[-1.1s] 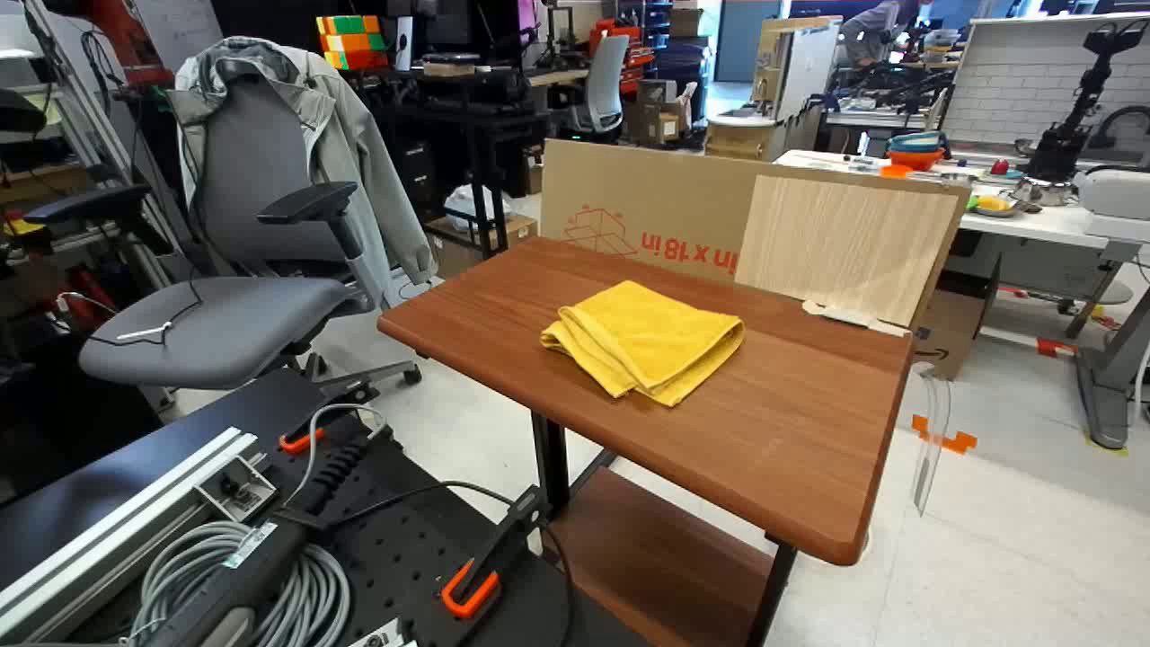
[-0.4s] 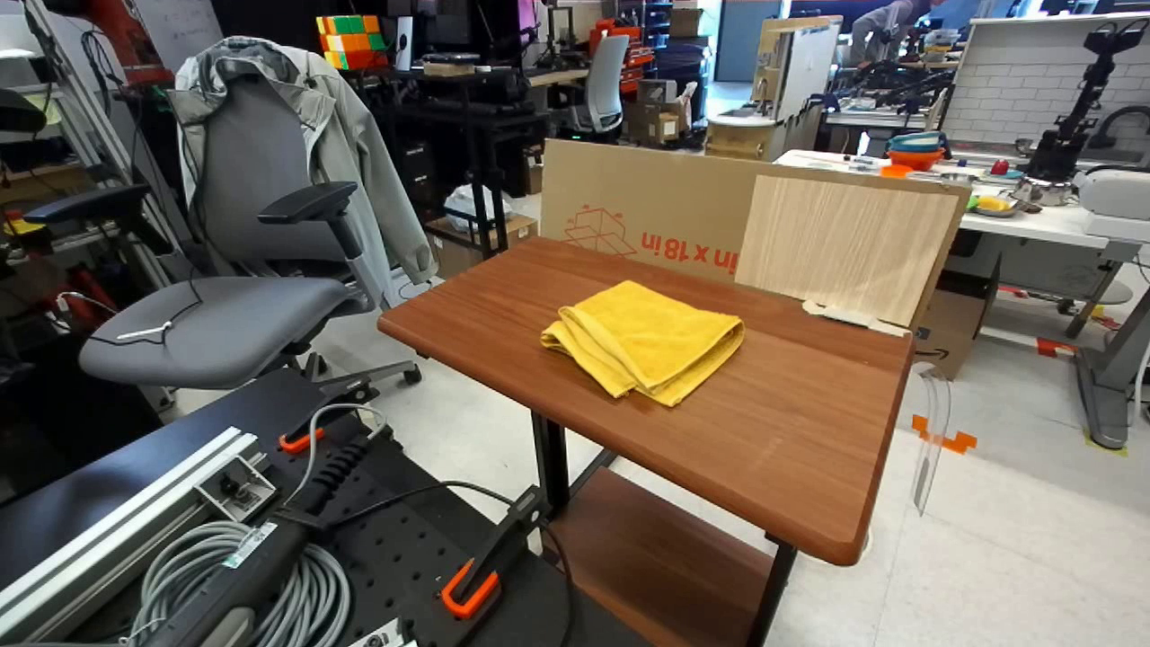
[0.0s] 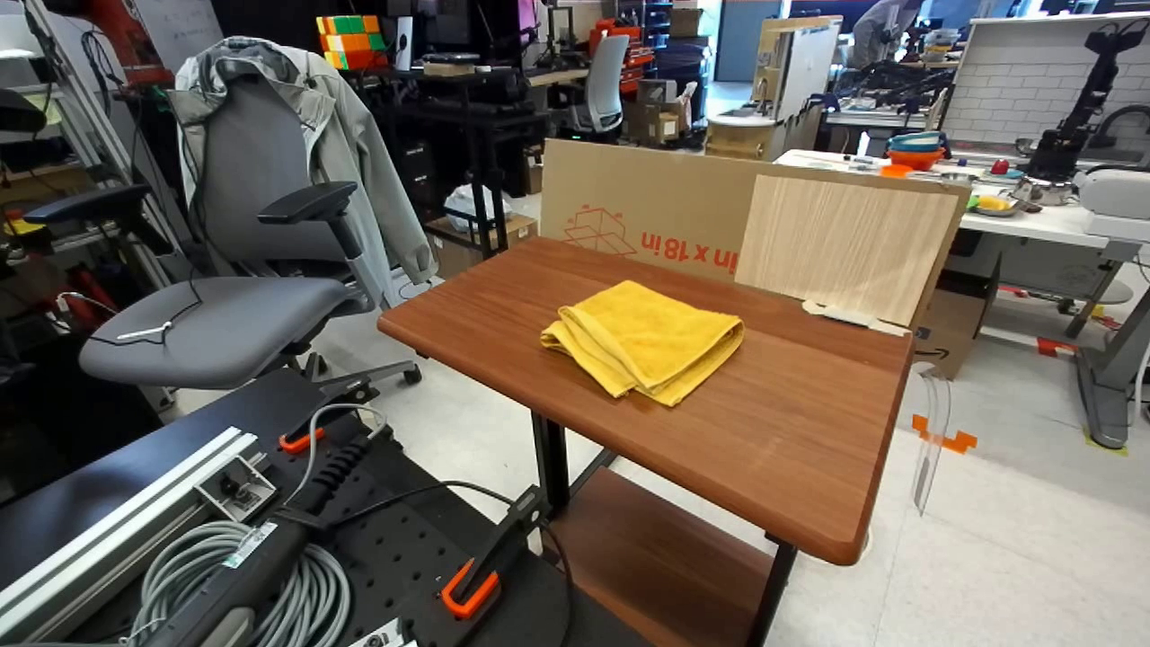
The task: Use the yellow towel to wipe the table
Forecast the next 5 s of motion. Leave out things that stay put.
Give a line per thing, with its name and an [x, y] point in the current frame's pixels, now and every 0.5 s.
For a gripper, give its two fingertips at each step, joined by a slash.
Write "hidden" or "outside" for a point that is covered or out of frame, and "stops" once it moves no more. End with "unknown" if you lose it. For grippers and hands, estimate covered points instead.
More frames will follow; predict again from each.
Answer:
yellow towel: [643, 340] [643, 340] [643, 340] [643, 340] [643, 340] [640, 340] [574, 329] [531, 309] [600, 302] [700, 330] [738, 372]
gripper: outside [602, 167]/[597, 139] [610, 174]/[611, 144] [640, 248]/[657, 219] [669, 335]/[694, 306] [660, 354]/[688, 329] [609, 352]/[630, 326] [551, 330]/[565, 304] [621, 303]/[637, 274] [719, 343]/[745, 310] [774, 387]/[804, 353]

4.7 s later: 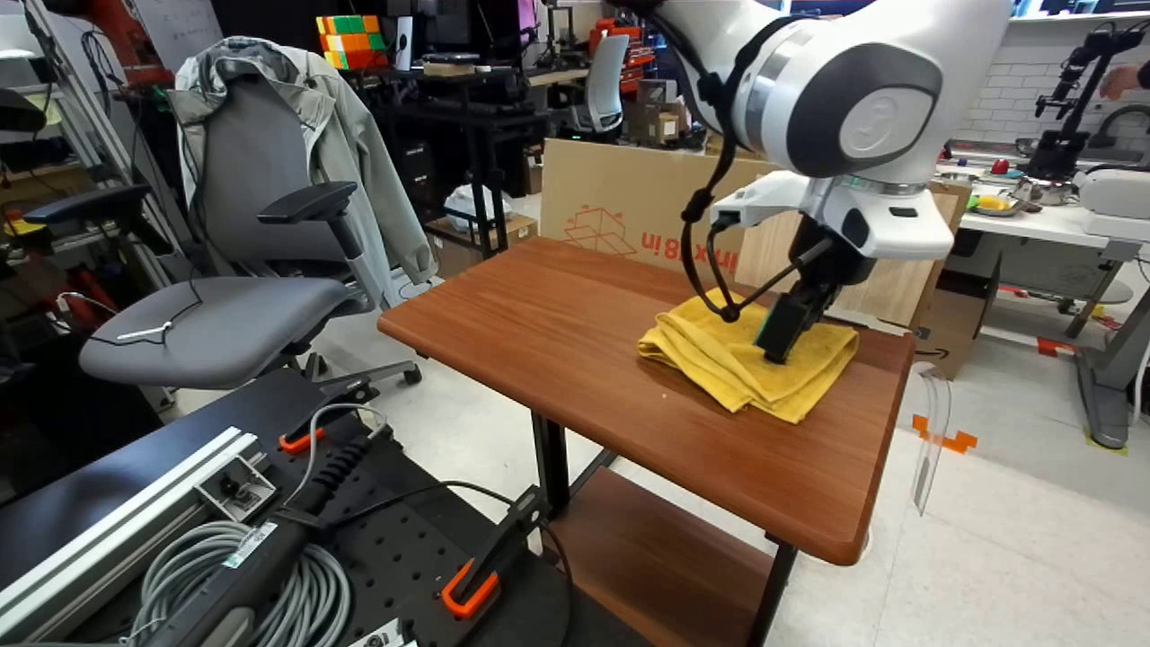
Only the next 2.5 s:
yellow towel: [751, 354] [720, 386] [598, 406] [492, 347] [512, 326] [530, 306]
gripper: [768, 370]/[798, 336] [744, 404]/[771, 370] [618, 421]/[639, 386] [511, 360]/[522, 331] [548, 315]/[556, 284] [554, 235]/[558, 198]

